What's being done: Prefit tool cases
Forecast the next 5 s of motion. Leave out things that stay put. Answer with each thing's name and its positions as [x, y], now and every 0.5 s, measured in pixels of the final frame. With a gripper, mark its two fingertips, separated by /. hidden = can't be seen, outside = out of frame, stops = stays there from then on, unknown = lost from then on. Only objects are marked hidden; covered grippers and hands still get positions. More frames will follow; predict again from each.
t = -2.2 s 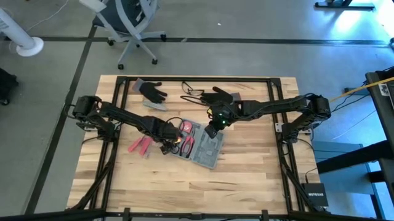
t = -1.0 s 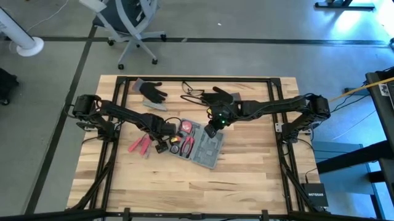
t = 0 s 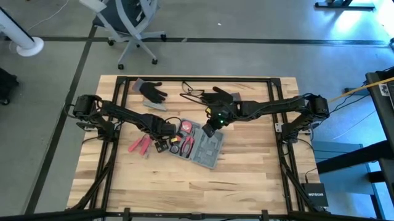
robot's left gripper: [158, 134]/[162, 141] [160, 131]/[161, 140] [175, 127]/[175, 136] [200, 138]/[197, 147] [210, 144]/[206, 153] [215, 141]/[212, 150] [215, 141]/[211, 150] [214, 143]/[210, 152] [217, 143]/[214, 152] [214, 144]/[210, 152] [205, 139]/[202, 148]
robot's right gripper: [203, 128]/[203, 128] [201, 119]/[201, 119] [218, 103]/[218, 103] [226, 100]/[226, 100] [226, 99]/[226, 99] [227, 99]/[227, 99] [226, 99]/[226, 99] [226, 99]/[226, 99] [226, 99]/[226, 99] [226, 99]/[226, 99] [230, 120]/[230, 120]

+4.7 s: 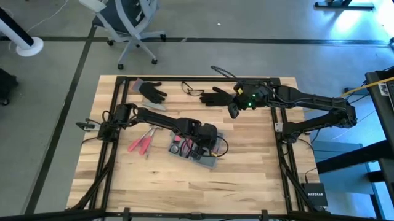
grey tool case: [196, 143] [192, 143] [187, 143] [183, 144] stops
robot's left gripper: [211, 142]/[207, 151] [197, 142]/[194, 150] [195, 130]/[193, 139] [166, 128]/[168, 138] [159, 129]/[158, 139] [162, 134]/[164, 143] [160, 140]/[163, 149] stops
robot's right gripper: [225, 103]/[225, 103] [230, 132]/[230, 132] [215, 151]/[215, 151] [210, 157]/[210, 149] [204, 144]/[205, 136] [204, 151]/[204, 143] [204, 150]/[204, 148] [203, 150]/[203, 150] [202, 147]/[202, 147] [193, 134]/[193, 134] [205, 143]/[205, 143]

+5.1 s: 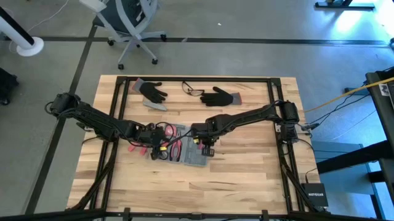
robot's right gripper: [205, 144]/[205, 144] [205, 145]/[205, 145] [207, 146]/[207, 146] [205, 143]/[205, 143] [201, 140]/[201, 140] [199, 141]/[199, 141] [200, 141]/[200, 141] [199, 137]/[199, 137] [203, 140]/[203, 140] [201, 143]/[201, 143] [197, 133]/[197, 133]

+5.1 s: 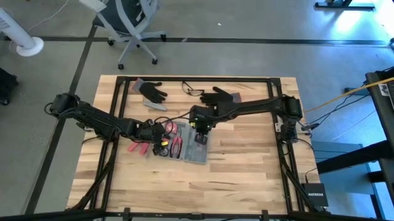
grey tool case: [183, 141] [186, 143] [187, 143] [189, 142] [191, 141] [193, 141] [195, 140] stops
pink bit holder: hidden [206, 146] hidden hidden hidden hidden hidden [212, 137] stops
robot's left gripper: [162, 134]/[165, 142] [162, 134]/[165, 142] [162, 134]/[166, 142] [163, 134]/[166, 142] [163, 135]/[167, 143] [163, 135]/[167, 143] [163, 136]/[167, 144] [164, 130]/[167, 138] [148, 140]/[153, 146] [149, 153]/[157, 157] [145, 150]/[154, 154]
robot's right gripper: [197, 132]/[197, 132] [205, 144]/[205, 144] [204, 131]/[204, 131] [206, 147]/[206, 147] [205, 139]/[205, 139] [200, 133]/[200, 133] [210, 136]/[210, 136] [214, 123]/[214, 123] [209, 121]/[209, 121] [207, 128]/[207, 128] [207, 128]/[207, 128]

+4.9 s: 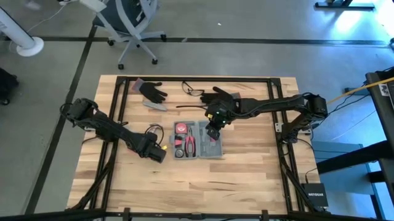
robot's left gripper: [146, 150]/[154, 154] [151, 151]/[153, 151] [152, 140]/[153, 140] [191, 129]/[192, 129] [195, 141]/[196, 140] [205, 145]/[206, 145] [201, 150]/[202, 150] [203, 144]/[204, 143] [202, 142]/[205, 141] [182, 123]/[185, 124] [186, 143]/[186, 143]
robot's right gripper: [207, 128]/[207, 128] [205, 126]/[205, 126] [222, 119]/[222, 119] [229, 119]/[229, 119] [228, 114]/[228, 114] [231, 113]/[231, 113] [229, 110]/[229, 110] [225, 109]/[225, 109] [225, 109]/[225, 109] [221, 112]/[221, 112] [204, 144]/[204, 144]

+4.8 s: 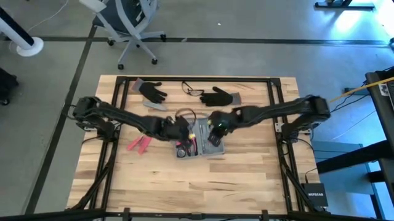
pink-handled screwdriver: [147, 142] [147, 142] [147, 142] [147, 142] [147, 142] [147, 142] [147, 142] [147, 142] [147, 142] [148, 141] [157, 136]
robot's left gripper: [187, 133]/[187, 133] [182, 143]/[182, 143] [182, 143]/[182, 143] [183, 143]/[183, 143] [182, 143]/[182, 143] [168, 138]/[170, 141] [148, 130]/[154, 134] [152, 130]/[157, 132] [151, 131]/[156, 134] [152, 136]/[153, 137] [159, 127]/[159, 127]
robot's right gripper: [212, 133]/[212, 133] [204, 137]/[204, 137] [203, 139]/[203, 139] [209, 137]/[209, 137] [204, 129]/[204, 129] [208, 110]/[208, 110] [208, 113]/[208, 113] [208, 113]/[208, 113] [208, 113]/[208, 113] [208, 112]/[208, 112] [230, 111]/[230, 111]

